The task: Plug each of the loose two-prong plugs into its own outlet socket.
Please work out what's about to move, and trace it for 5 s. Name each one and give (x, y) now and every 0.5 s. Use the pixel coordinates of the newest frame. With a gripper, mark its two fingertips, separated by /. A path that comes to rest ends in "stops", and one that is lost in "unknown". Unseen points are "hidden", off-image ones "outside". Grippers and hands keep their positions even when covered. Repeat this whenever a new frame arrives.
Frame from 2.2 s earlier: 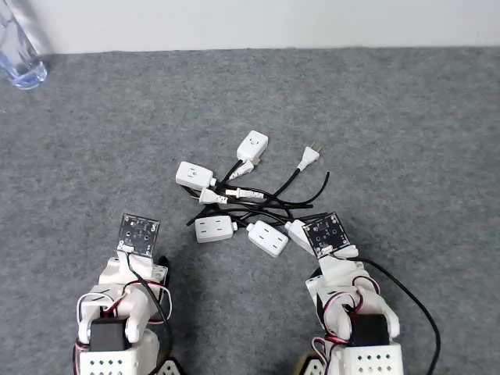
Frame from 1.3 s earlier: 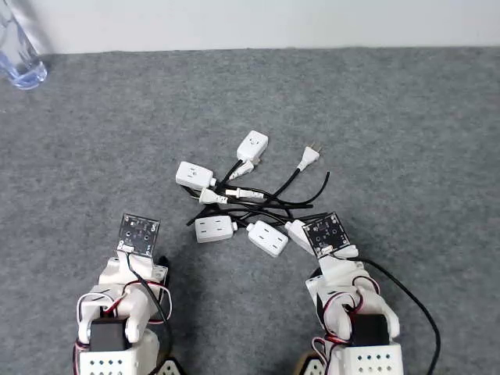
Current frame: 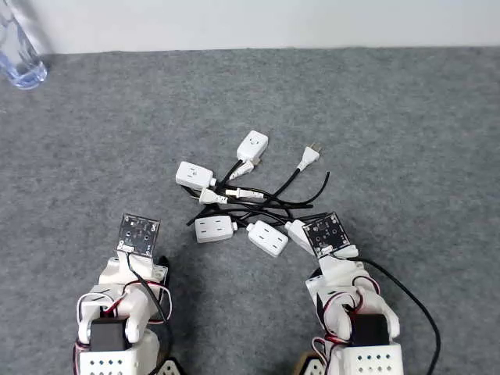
left gripper: (148, 256)/(162, 257) (138, 244)/(155, 244) (123, 234)/(143, 233) (85, 233)/(116, 229) (47, 231)/(89, 224) (43, 222)/(97, 217) (44, 165)/(93, 159) (134, 130)/(163, 141) (160, 125)/(170, 148) (174, 149)/(174, 178) (192, 159)/(187, 185)
right gripper: (319, 266)/(323, 265) (311, 268)/(316, 266) (315, 262)/(319, 260) (360, 223)/(366, 222) (406, 184)/(413, 185) (411, 176)/(425, 174) (370, 184)/(408, 175) (325, 182)/(354, 175) (307, 216)/(333, 208) (303, 220)/(327, 213) (303, 220)/(327, 213)

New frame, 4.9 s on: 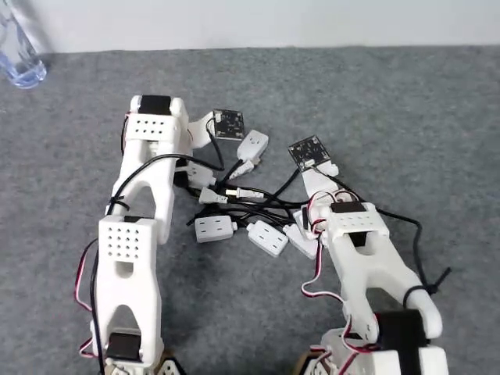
white outlet socket with curved black cord: (214, 182) (215, 177) (192, 169) (169, 160) (127, 172) (58, 215) (39, 240) (34, 251) stops
white outlet socket with black cord: (242, 159) (243, 158) (235, 149) (228, 141) (223, 136) stops
white two-prong plug with black cord: (233, 177) (234, 176) (230, 170) (226, 164) (223, 160) stops
left gripper: (191, 159)/(187, 186) (195, 162)/(190, 184) (169, 156)/(168, 177) (143, 150)/(145, 170) (104, 166)/(110, 184) (44, 216)/(55, 229) (23, 248)/(43, 263) (37, 232)/(65, 250) (119, 203)/(150, 208) (180, 184)/(200, 216) (198, 215)/(202, 250)

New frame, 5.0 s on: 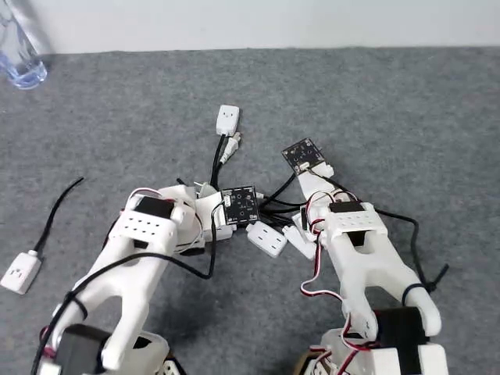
white outlet socket with straight black cord: (233, 226) (233, 226) (231, 228) (159, 233) (86, 237) (25, 237) (11, 220) (1, 218) (1, 214) stops
white outlet socket with black cord: (253, 230) (253, 230) (252, 230) (256, 220) (260, 211) (263, 204) stops
white two-prong plug with black cord: (227, 199) (227, 199) (227, 199) (228, 195) (229, 190) stops
left gripper: (198, 215)/(202, 250) (212, 216)/(214, 251) (213, 220)/(216, 243) (140, 227)/(145, 249) (67, 235)/(75, 255) (6, 239)/(17, 257) (0, 232)/(16, 246) (15, 235)/(45, 248) (70, 224)/(102, 227) (96, 223)/(130, 218) (98, 221)/(131, 217)
right gripper: (302, 221)/(325, 212) (302, 221)/(325, 212) (302, 221)/(325, 212) (302, 221)/(325, 212) (302, 221)/(325, 212) (302, 221)/(325, 212) (302, 221)/(325, 212) (302, 221)/(325, 212) (303, 214)/(326, 204) (297, 204)/(316, 191) (277, 208)/(286, 186)

